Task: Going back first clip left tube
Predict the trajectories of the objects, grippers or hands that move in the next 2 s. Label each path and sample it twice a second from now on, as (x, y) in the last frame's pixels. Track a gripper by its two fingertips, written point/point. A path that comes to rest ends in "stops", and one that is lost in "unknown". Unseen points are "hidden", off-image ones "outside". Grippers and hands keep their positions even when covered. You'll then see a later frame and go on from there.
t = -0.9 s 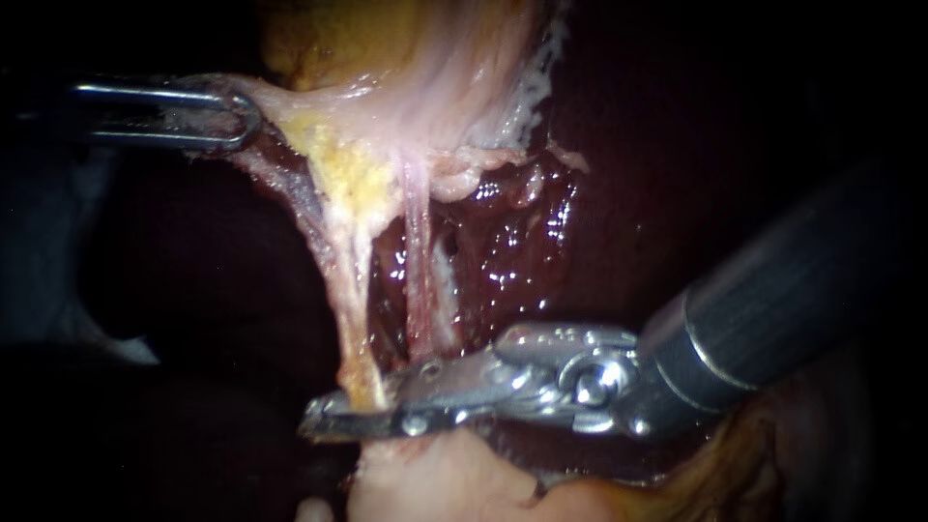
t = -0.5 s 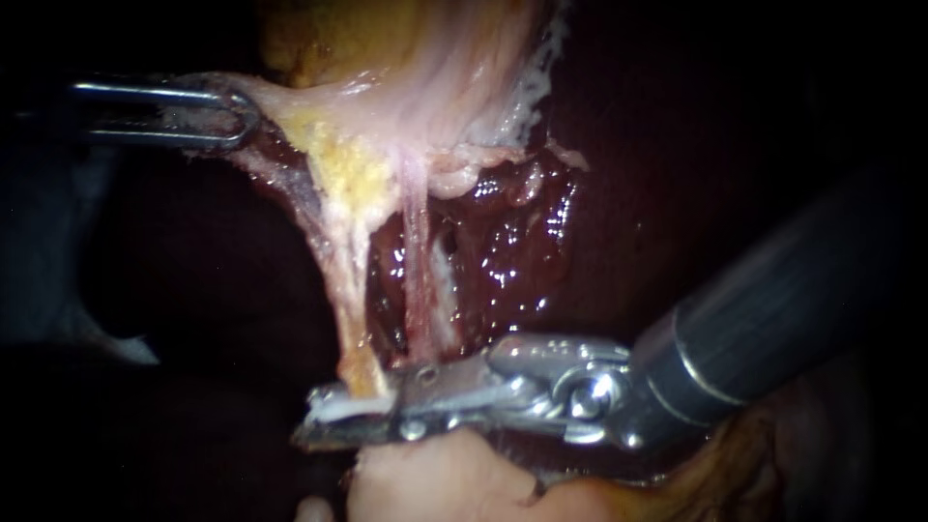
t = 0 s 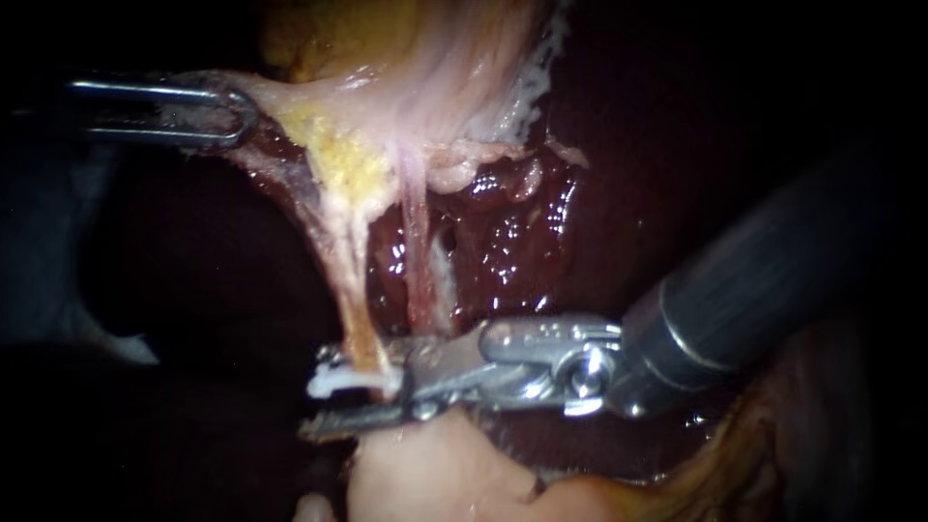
white surgical clip: (354, 381) (354, 377) (355, 372) (362, 372) (371, 372)
gallbladder with tubes: (392, 116) (391, 117) (390, 117) (400, 118) (413, 119)
left gripper: (255, 120)/(248, 109) (253, 121)/(246, 109) (251, 122)/(244, 110) (271, 128)/(264, 115) (297, 135)/(290, 122)
right gripper: (322, 352)/(302, 429) (402, 317)/(391, 405) (483, 281)/(480, 380) (517, 264)/(516, 366) (539, 251)/(539, 353)

